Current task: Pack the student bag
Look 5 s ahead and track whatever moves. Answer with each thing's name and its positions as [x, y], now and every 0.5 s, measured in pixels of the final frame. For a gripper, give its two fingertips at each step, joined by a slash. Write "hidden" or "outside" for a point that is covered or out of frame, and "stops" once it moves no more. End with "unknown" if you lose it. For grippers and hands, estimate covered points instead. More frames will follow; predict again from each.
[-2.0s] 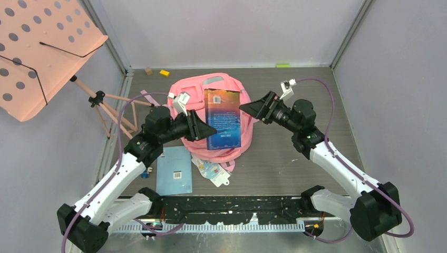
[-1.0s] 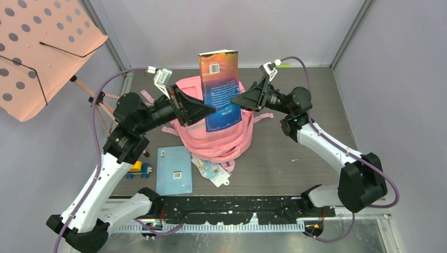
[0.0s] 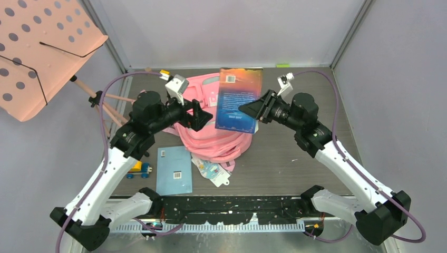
blue and orange paperback book: [238, 101] [279, 116] [292, 122] [294, 124] [293, 125] [283, 131] [256, 136] [233, 136] [222, 126] [218, 116] hidden
robot's left gripper: [197, 105]/[213, 115] [212, 125]/[226, 141] [219, 135]/[228, 148] [216, 135]/[225, 149] [211, 129]/[218, 137] [215, 122]/[216, 123] [211, 106]/[212, 107] [210, 109]/[211, 109] [213, 111]/[214, 111] [215, 112]/[215, 112] [218, 114]/[218, 115]
robot's right gripper: [240, 107]/[243, 108] [277, 126]/[282, 129] [287, 128]/[293, 132] [287, 129]/[292, 132] [287, 130]/[292, 133] [280, 136]/[284, 140] [254, 147]/[258, 151] [230, 139]/[233, 143] [220, 125]/[223, 129] [215, 116]/[218, 119] [216, 107]/[218, 111]

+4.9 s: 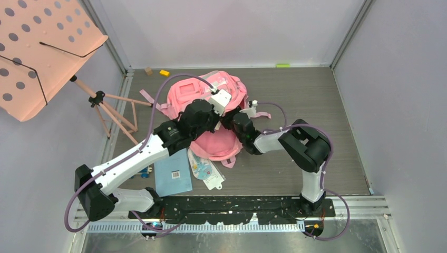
pink backpack: [209, 115] [209, 117] [209, 117] [209, 117] [209, 115] [212, 114] [217, 113] [222, 112] [223, 111] stops
robot's left gripper: [217, 114]/[218, 115] [217, 114]/[218, 114] [217, 115]/[217, 115] [217, 115]/[217, 115] [217, 114]/[217, 115] [224, 115]/[224, 116] [249, 113]/[250, 113] [243, 106]/[260, 115] [190, 107]/[209, 106] [185, 125]/[198, 115] [181, 126]/[193, 116]
robot's right gripper: [216, 108]/[218, 111] [226, 104]/[233, 113] [227, 111]/[232, 119] [220, 125]/[224, 130] [215, 114]/[218, 117] [231, 116]/[241, 123] [266, 120]/[279, 129] [272, 128]/[288, 134] [238, 138]/[252, 138] [193, 142]/[204, 139] [196, 144]/[205, 142]

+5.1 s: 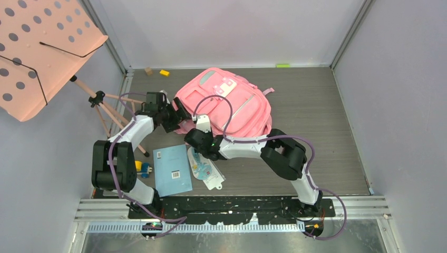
pink backpack: [224, 107] [224, 107] [224, 107] [224, 107] [224, 107] [227, 106] [231, 105] [234, 106] [236, 107] stops
robot's left gripper: [180, 127]/[192, 117] [182, 127]/[192, 120] [187, 123]/[189, 122] [187, 125]/[187, 124] [186, 123]/[187, 123] [191, 119]/[192, 119] [193, 117]/[193, 116] [188, 111]/[191, 109] [198, 113]/[207, 107] [198, 120]/[207, 113] [201, 122]/[208, 116]
robot's right gripper: [198, 144]/[206, 142] [196, 140]/[203, 138] [198, 138]/[203, 137] [202, 137]/[203, 137] [210, 140]/[210, 140] [214, 140]/[215, 140] [217, 140]/[217, 140] [219, 144]/[219, 144] [221, 149]/[221, 149] stops

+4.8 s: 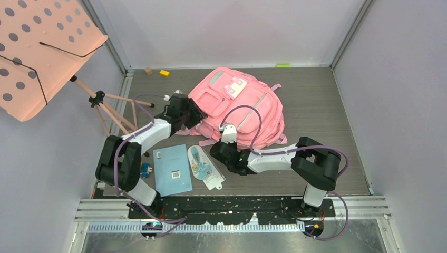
pink backpack: [237, 108] [237, 108] [232, 106] [229, 105] [229, 104] [228, 104] [228, 104] [228, 104] [228, 104] [226, 104] [224, 104]
robot's left gripper: [199, 121]/[206, 115] [206, 115]/[207, 115] [198, 102]/[198, 102] [196, 98]/[197, 97] [184, 99]/[196, 94] [199, 127]/[211, 123] [211, 134]/[218, 131] [218, 137]/[222, 135] [216, 135]/[217, 134] [207, 130]/[207, 130] [194, 122]/[200, 120]
robot's right gripper: [224, 150]/[224, 150] [226, 149]/[226, 149] [235, 150]/[235, 150] [235, 150]/[235, 150] [231, 151]/[231, 151] [228, 150]/[228, 150] [228, 150]/[228, 150] [228, 150]/[228, 150] [230, 149]/[230, 149] [243, 145]/[243, 145] [239, 144]/[239, 144]

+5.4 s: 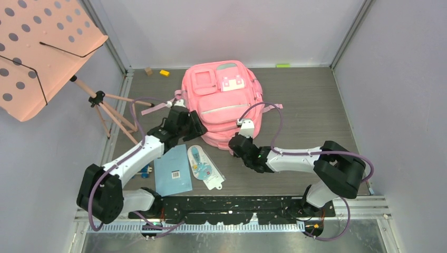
robot's left gripper: [197, 133]/[206, 129] [205, 138]/[215, 133] [207, 134]/[207, 134] [192, 130]/[193, 130] [189, 129]/[190, 129] [188, 131]/[189, 131] [187, 130]/[190, 130] [173, 121]/[191, 120] [174, 118]/[189, 113] stops
robot's right gripper: [236, 144]/[236, 144] [236, 144]/[236, 144] [238, 143]/[238, 143] [254, 132]/[254, 132] [258, 124]/[258, 124] [260, 115]/[260, 115] [258, 115]/[263, 115] [248, 114]/[262, 113] [243, 120]/[255, 118] [242, 119]/[251, 117] [242, 116]/[254, 114]

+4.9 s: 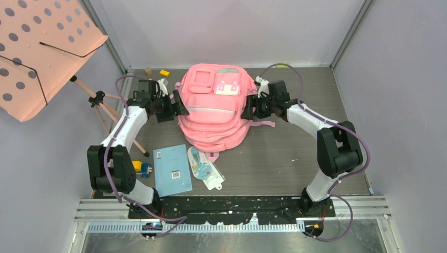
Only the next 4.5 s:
robot's right gripper: [241, 117]/[252, 115] [243, 110]/[254, 109] [241, 114]/[250, 114] [234, 120]/[244, 119] [236, 121]/[246, 119] [241, 117]/[247, 116] [243, 114]/[251, 113] [248, 113]/[254, 113] [245, 117]/[250, 117] [246, 118]/[247, 118]

